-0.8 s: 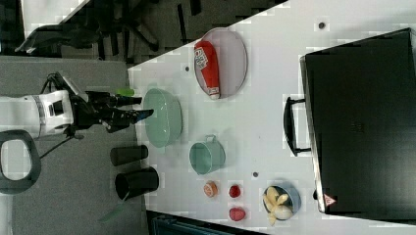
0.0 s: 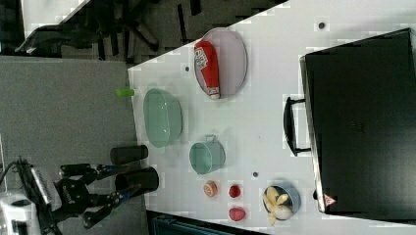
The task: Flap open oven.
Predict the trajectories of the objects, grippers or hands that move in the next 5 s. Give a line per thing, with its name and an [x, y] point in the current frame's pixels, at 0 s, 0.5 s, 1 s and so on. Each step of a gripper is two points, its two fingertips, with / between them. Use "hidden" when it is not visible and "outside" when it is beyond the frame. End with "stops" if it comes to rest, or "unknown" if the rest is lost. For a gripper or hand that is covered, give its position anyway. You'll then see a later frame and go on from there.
oven door with black handle: [310, 125] [310, 125] [310, 125] [310, 125] [310, 125] [310, 125] [309, 125] [304, 125] [299, 124] [296, 123] [293, 123]
black robot gripper: [140, 186]/[128, 167] [170, 176]/[163, 165] [204, 162]/[200, 156] [246, 143]/[241, 139] [279, 134]/[272, 132] [307, 133]/[299, 131] [307, 126]/[300, 126] [298, 123]/[293, 125] [288, 124]/[285, 125] [285, 127]/[282, 128] [282, 130]/[278, 130]

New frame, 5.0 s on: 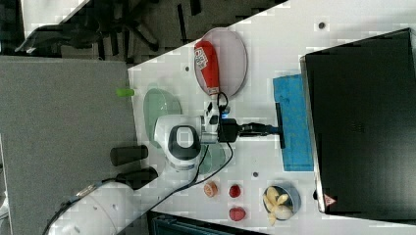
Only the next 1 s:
black robot gripper: [281, 130]/[278, 130] [261, 123]/[258, 122] [241, 116]/[238, 114]

